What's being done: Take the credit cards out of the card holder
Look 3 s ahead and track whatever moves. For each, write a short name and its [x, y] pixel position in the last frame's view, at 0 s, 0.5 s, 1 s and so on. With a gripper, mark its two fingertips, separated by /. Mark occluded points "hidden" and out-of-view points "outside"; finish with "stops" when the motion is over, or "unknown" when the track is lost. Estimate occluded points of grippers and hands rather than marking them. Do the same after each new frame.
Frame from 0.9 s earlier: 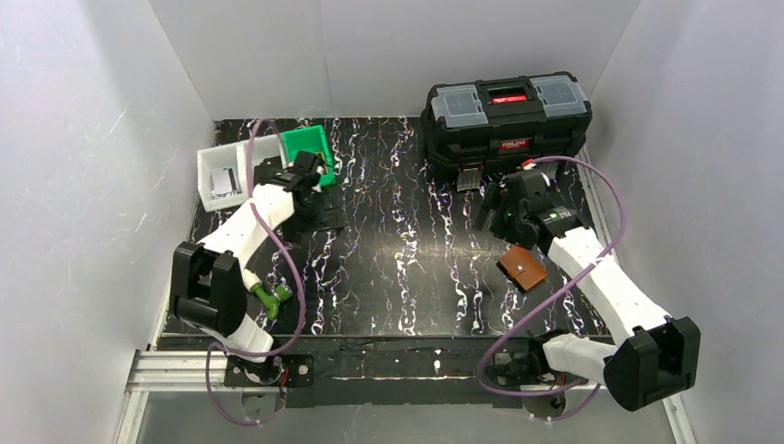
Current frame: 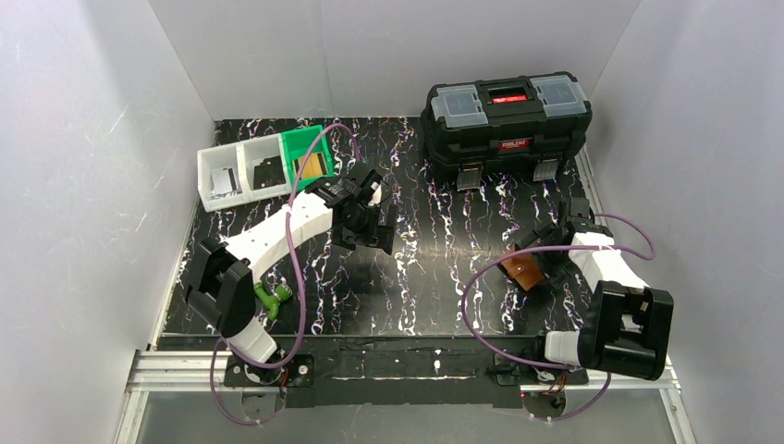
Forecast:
brown leather card holder: [522, 267] [487, 273] [452, 279] [439, 281] [436, 280] [433, 279] [424, 280]
robot's left gripper: [356, 248]/[391, 252] [353, 250]/[388, 254] [351, 252]/[386, 256] [352, 267]/[388, 270] [423, 279]/[444, 288] [432, 278]/[446, 285] [413, 280]/[415, 281]
robot's right gripper: [518, 256]/[540, 282] [528, 261]/[544, 281] [488, 264]/[494, 270] [447, 264]/[468, 280] [486, 263]/[503, 277] [492, 274]/[506, 285] [480, 282]/[490, 288]

